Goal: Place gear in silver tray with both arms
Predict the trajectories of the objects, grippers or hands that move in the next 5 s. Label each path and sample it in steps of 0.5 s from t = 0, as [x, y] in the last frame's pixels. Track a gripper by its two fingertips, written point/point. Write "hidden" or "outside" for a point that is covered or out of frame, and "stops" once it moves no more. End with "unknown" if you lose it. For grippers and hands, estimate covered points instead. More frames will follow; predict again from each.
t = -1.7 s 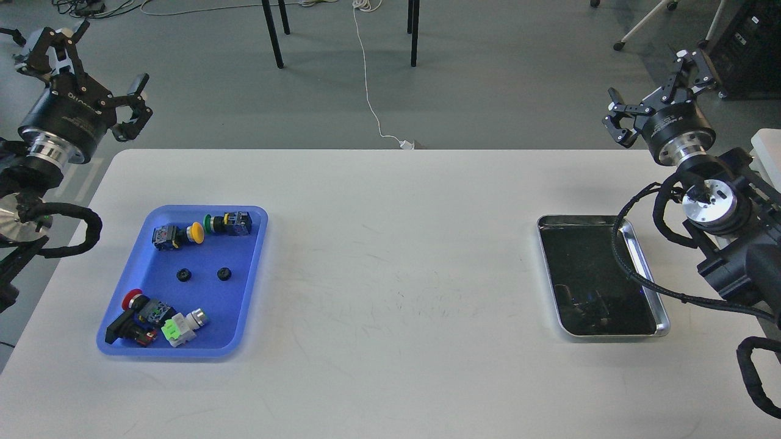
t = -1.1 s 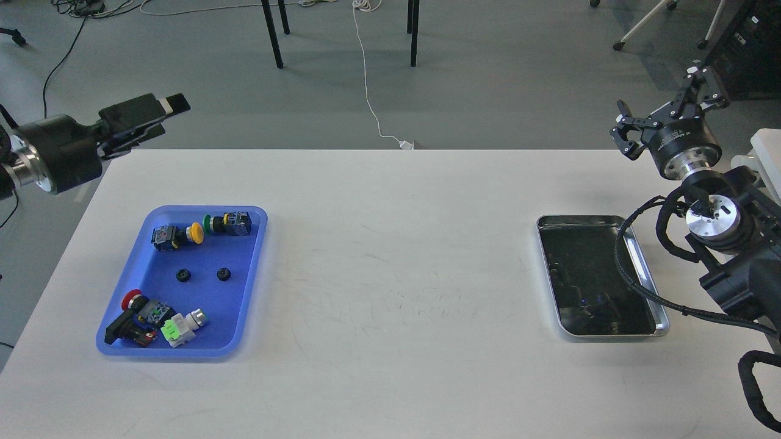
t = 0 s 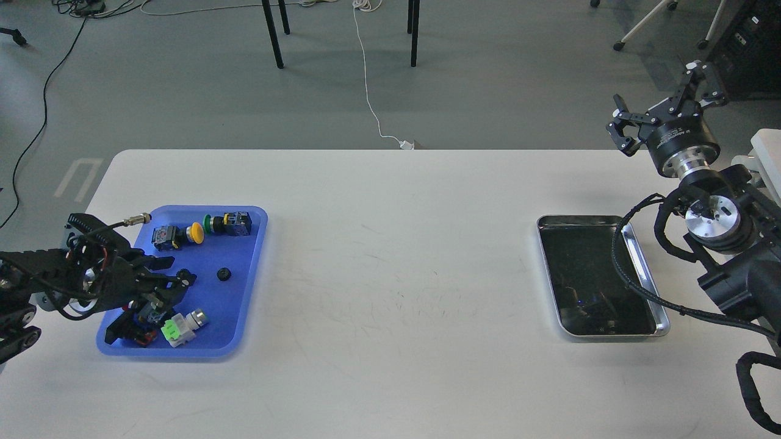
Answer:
small black gear: [184, 276] [185, 276] [185, 277] [208, 220] [368, 221] [446, 264] [452, 280] stops
robot's left gripper: [194, 279]/[174, 264] [191, 281]/[179, 272] [187, 278]/[183, 275] [195, 234]/[190, 231] [371, 205]/[367, 202] [460, 279]/[457, 274] [459, 287]/[446, 267] [464, 223]/[433, 204] [275, 42]/[289, 94] [165, 22]/[210, 73] [147, 32]/[195, 81]
robot's right gripper: [676, 58]/[620, 94] [674, 59]/[618, 95] [681, 58]/[624, 93] [712, 45]/[650, 81] [766, 64]/[700, 106] [766, 65]/[701, 109] [761, 68]/[697, 112] [746, 37]/[688, 88] [548, 43]/[554, 90] [415, 168]/[452, 167] [409, 265]/[435, 243]

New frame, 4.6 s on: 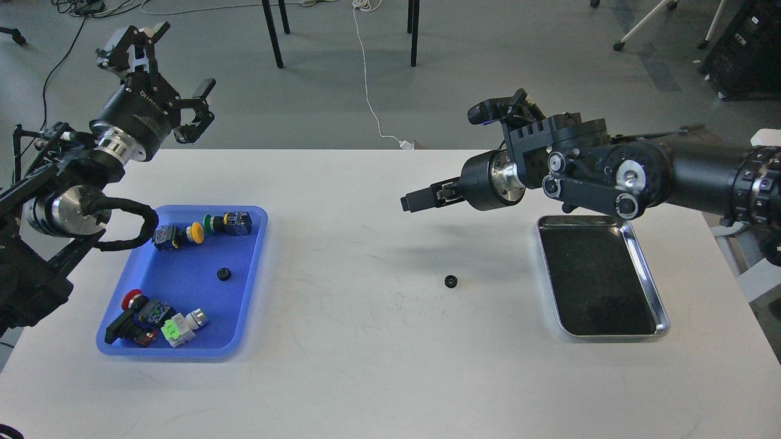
small black gear: [450, 282] [450, 282] [449, 283] [448, 284] [476, 262] [574, 250] [603, 290] [598, 291] stops
robot's left gripper: [162, 29]/[207, 79] [147, 33]/[195, 82] [134, 34]/[182, 83] [119, 27]/[169, 78] [110, 22]/[160, 74] [112, 23]/[162, 75] [113, 25]/[163, 76] [113, 31]/[159, 83] [162, 77]/[166, 123] [233, 212]/[198, 212] [243, 270]/[214, 255]
robot's right gripper: [406, 202]/[442, 193] [410, 276]/[434, 253] [431, 286]/[449, 265] [443, 287]/[450, 279] [463, 254]/[468, 248] [566, 250]/[573, 244] [594, 294]/[614, 275] [540, 207]/[577, 191] [533, 30]/[544, 72] [635, 19]/[592, 68] [631, 64]/[582, 105]

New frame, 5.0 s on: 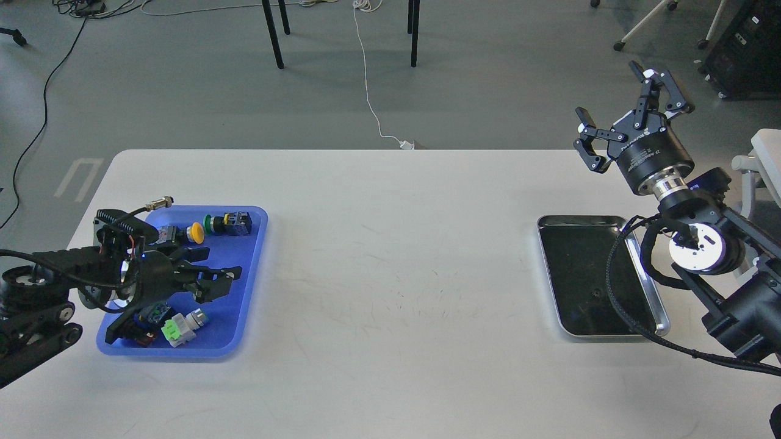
small black gear: [223, 274] [223, 274] [223, 274] [223, 274] [226, 274] [223, 270] [294, 205] [430, 257] [458, 293] stops
robot's left gripper: [239, 270]/[211, 255] [229, 267]/[211, 259] [230, 269]/[211, 260] [233, 268]/[214, 260] [229, 273]/[216, 267] [225, 272]/[219, 269] [296, 203]/[290, 199] [431, 249]/[426, 245] [466, 299]/[456, 288] [462, 280]/[434, 253] [331, 94]/[318, 127]
robot's right gripper: [632, 64]/[582, 106] [629, 67]/[580, 109] [627, 69]/[579, 110] [628, 70]/[580, 111] [628, 69]/[580, 111] [631, 69]/[583, 111] [687, 72]/[642, 120] [712, 119]/[680, 169] [705, 120]/[673, 169] [699, 101]/[672, 151] [579, 85]/[583, 127]

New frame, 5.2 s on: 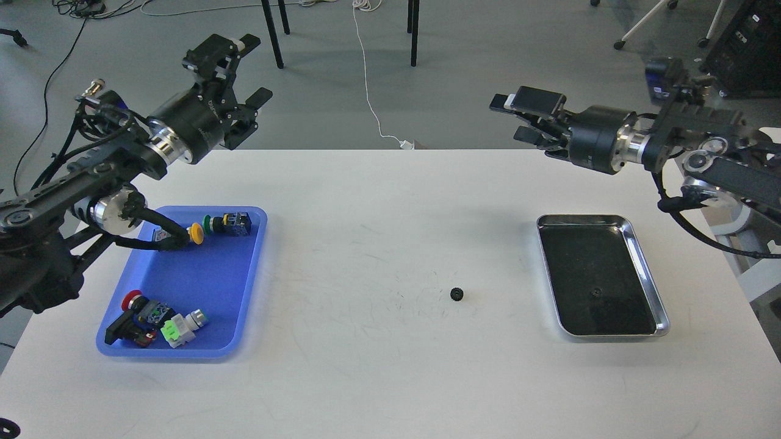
small black gear: [456, 294] [456, 294] [456, 294] [457, 294] [460, 287] [501, 255] [587, 238] [595, 260] [587, 261] stops
robot's left gripper: [257, 44]/[270, 93] [136, 26]/[185, 75] [108, 24]/[163, 72] [100, 22]/[156, 71] [88, 19]/[145, 68] [86, 18]/[144, 67] [92, 20]/[149, 69] [95, 23]/[150, 72] [72, 3]/[133, 53] [93, 3]/[150, 55] outside/[199, 45]
robot's right gripper: [504, 100]/[524, 131] [397, 230]/[432, 214] [432, 295]/[450, 269] [447, 301]/[463, 278] [451, 301]/[455, 295] [477, 233]/[480, 229] [588, 243]/[593, 239] [585, 261]/[605, 243] [536, 205]/[573, 181] [496, 47]/[532, 63] outside

